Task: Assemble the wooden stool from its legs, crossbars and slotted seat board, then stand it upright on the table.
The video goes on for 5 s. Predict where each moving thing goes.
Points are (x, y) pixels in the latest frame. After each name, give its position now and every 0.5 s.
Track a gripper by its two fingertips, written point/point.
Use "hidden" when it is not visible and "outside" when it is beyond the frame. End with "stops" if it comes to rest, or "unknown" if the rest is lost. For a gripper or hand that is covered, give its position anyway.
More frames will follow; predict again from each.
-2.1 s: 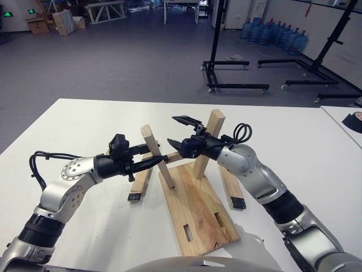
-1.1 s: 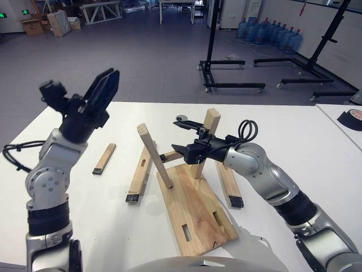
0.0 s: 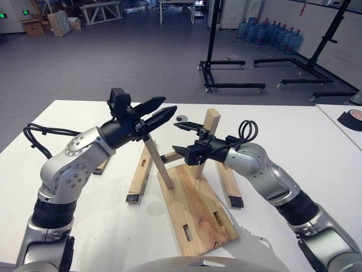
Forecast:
slotted wooden seat board: (196, 207) (196, 207) (196, 207) (196, 207) (196, 207) (196, 207) (196, 207) (187, 198) stops
wooden stool leg: (156, 156) (156, 156) (156, 156) (156, 156) (155, 156) (155, 156) (155, 156) (154, 144) stops
short wooden crossbar: (181, 154) (181, 154) (181, 154) (181, 154) (181, 154) (181, 154) (181, 154) (180, 144) stops
short wooden crossbar: (105, 159) (105, 159) (105, 159) (105, 159) (104, 158) (103, 157) (105, 156) (100, 119) (124, 138) (148, 157) (175, 155)
left gripper: (166, 97)/(177, 107) (147, 69)/(157, 72) (153, 92)/(165, 99) (109, 88)/(123, 91) (92, 147)/(106, 147) (98, 157)/(109, 158) (101, 155)/(110, 155) (95, 120)/(106, 118) (121, 138)/(131, 139) (148, 156)/(156, 160) (167, 168)/(172, 175)
right gripper: (173, 124)/(172, 146) (173, 124)/(172, 146) (174, 124)/(172, 146) (176, 124)/(173, 147) (184, 140)/(178, 155) (174, 214)/(171, 185) (164, 206)/(165, 182) (167, 181)/(171, 159) (168, 167)/(173, 152) (169, 153)/(174, 146) (186, 131)/(191, 129)

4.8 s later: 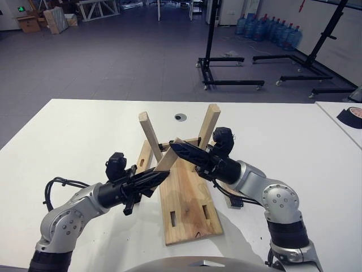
slotted wooden seat board: (187, 198) (187, 198) (180, 189) stops
wooden stool leg: (154, 144) (154, 144) (156, 134) stops
short wooden crossbar: (162, 168) (196, 135) (195, 150) (225, 149) (238, 151) (237, 152) (234, 152) (235, 151) (233, 154) (239, 152) (241, 151)
wooden stool leg: (227, 173) (227, 173) (227, 173) (227, 173) (227, 173) (227, 173) (227, 173) (229, 173) (230, 173) (233, 172) (235, 171)
left gripper: (163, 167)/(170, 172) (173, 169)/(175, 179) (170, 150)/(176, 158) (143, 135)/(153, 141) (130, 126)/(141, 131) (129, 124)/(140, 128) (128, 124)/(140, 128) (134, 127)/(145, 132) stops
right gripper: (170, 144)/(175, 142) (210, 112)/(216, 109) (196, 134)/(201, 130) (229, 133)/(236, 132) (243, 135)/(251, 135) (241, 137)/(249, 137) (237, 138)/(245, 138) (236, 137)/(245, 137) (233, 141)/(242, 141) (232, 149)/(244, 149) (237, 109)/(253, 108)

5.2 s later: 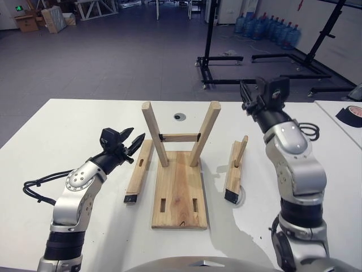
short wooden crossbar: (241, 151) (246, 153) (245, 153) (244, 152) (242, 152) (239, 151) (240, 152) (247, 142) (261, 105) (241, 114) (228, 139)
wooden stool leg: (235, 171) (237, 172) (236, 172) (235, 172) (234, 171) (234, 171) (237, 172) (239, 161) (237, 123) (197, 136) (183, 158)
left gripper: (134, 128)/(145, 133) (137, 129)/(149, 134) (135, 128)/(147, 134) (120, 125)/(133, 126) (110, 123)/(124, 121) (109, 124)/(123, 122) (106, 125)/(119, 123) (105, 122)/(118, 120) (114, 114)/(125, 115) (160, 133)/(165, 146) (175, 142)/(181, 160)
right gripper: (242, 80)/(259, 79) (232, 109)/(247, 107) (256, 83)/(271, 83) (245, 130)/(261, 131) (229, 172)/(244, 172) (227, 170)/(242, 170) (231, 174)/(245, 173) (234, 167)/(248, 166) (235, 135)/(249, 132) (209, 162)/(216, 148) (197, 187)/(202, 168)

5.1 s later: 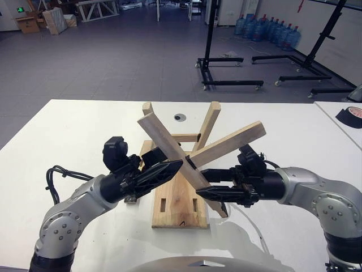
slotted wooden seat board: (180, 189) (180, 189) (180, 189) (180, 189) (180, 189) (181, 190) (183, 191) (185, 186) (186, 184) stops
short wooden crossbar: (226, 145) (224, 147) (220, 150) (213, 152) (182, 160) (182, 170) (188, 179) (191, 181) stops
wooden stool leg: (181, 163) (181, 166) (179, 169) (172, 170) (147, 168) (147, 173) (154, 179) (156, 181) stops
left gripper: (176, 143)/(183, 162) (178, 144)/(182, 161) (179, 144)/(181, 157) (173, 145)/(176, 155) (151, 147)/(154, 161) (154, 155)/(156, 170) (161, 163)/(162, 179) (165, 167)/(166, 185) (163, 177)/(167, 197) (128, 127)/(134, 146) (159, 112)/(167, 135)
right gripper: (196, 192)/(200, 172) (195, 194)/(199, 175) (194, 196)/(197, 177) (197, 195)/(200, 176) (215, 185)/(217, 171) (203, 194)/(207, 177) (188, 204)/(193, 185) (188, 206)/(192, 186) (187, 207)/(191, 187) (185, 206)/(190, 186) (185, 205)/(189, 186)

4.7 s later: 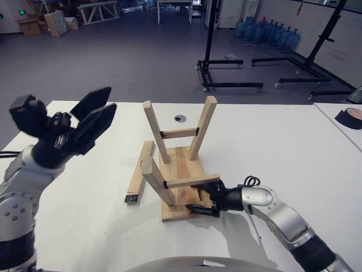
wooden stool leg: (158, 181) (157, 181) (156, 179) (155, 178) (154, 176) (154, 175) (155, 175) (155, 175) (156, 176) stops
wooden stool leg: (140, 171) (140, 171) (140, 171) (139, 171) (139, 171) (139, 165) (144, 133) (149, 110) (155, 119) (161, 129) (168, 133)
left gripper: (111, 87)/(116, 104) (191, 129)/(201, 155) (143, 102)/(158, 110) (126, 111)/(141, 113) (129, 145)/(142, 146) (132, 166)/(144, 168) (134, 137)/(147, 144) (137, 116)/(150, 126) (145, 124)/(155, 134) (153, 133)/(160, 142) (155, 134)/(159, 143)
right gripper: (185, 205)/(190, 186) (184, 205)/(189, 185) (183, 204)/(189, 185) (182, 203)/(188, 184) (181, 202)/(187, 184) (183, 195)/(189, 177) (198, 160)/(203, 147) (207, 132)/(211, 122) (191, 127)/(196, 120) (176, 122)/(181, 118) (170, 118)/(177, 115)

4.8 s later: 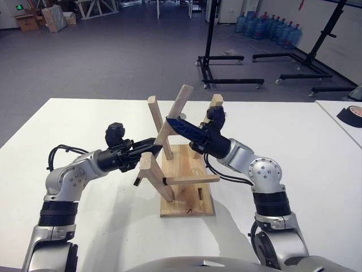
slotted wooden seat board: (185, 180) (186, 180) (185, 181) (179, 181) (177, 181) (177, 181) (177, 180) (177, 178) (176, 176) (175, 174) (174, 173)
wooden stool leg: (160, 128) (160, 129) (160, 129) (158, 128) (157, 128) (157, 128) (157, 127) (155, 126) (154, 125) stops
wooden stool leg: (208, 126) (208, 126) (207, 127) (205, 128) (204, 129) (204, 129) (203, 128) (201, 126) (199, 125) (197, 123) (196, 122)
short wooden crossbar: (184, 130) (184, 131) (184, 131) (181, 131) (180, 131) (180, 131) (180, 131) (178, 130) (177, 128) (175, 127) (174, 126)
short wooden crossbar: (191, 180) (194, 180) (191, 180) (182, 179) (178, 179) (178, 179) (178, 178) (179, 176) (179, 173) (179, 171) (178, 170)
wooden stool leg: (157, 177) (159, 178) (157, 178) (148, 175) (144, 173) (144, 173) (144, 173) (145, 171) (146, 169) (145, 168) (144, 167)
wooden stool leg: (164, 134) (174, 132) (192, 141) (221, 167) (228, 176) (225, 174) (223, 174) (218, 171) (213, 169) (209, 167) (206, 165)
left gripper: (157, 138)/(162, 147) (152, 129)/(153, 136) (141, 124)/(142, 130) (121, 125)/(126, 131) (115, 127)/(122, 132) (117, 129)/(125, 134) (118, 128)/(126, 134) (123, 131)/(131, 136) (127, 133)/(136, 138) (128, 134)/(138, 139) (125, 133)/(136, 137)
right gripper: (166, 119)/(173, 117) (177, 117)/(183, 114) (193, 130)/(197, 123) (218, 166)/(219, 153) (224, 181)/(222, 164) (220, 180)/(218, 162) (218, 180)/(215, 163) (213, 178)/(210, 161) (208, 176)/(205, 159) (204, 174)/(201, 158) (200, 173)/(197, 157)

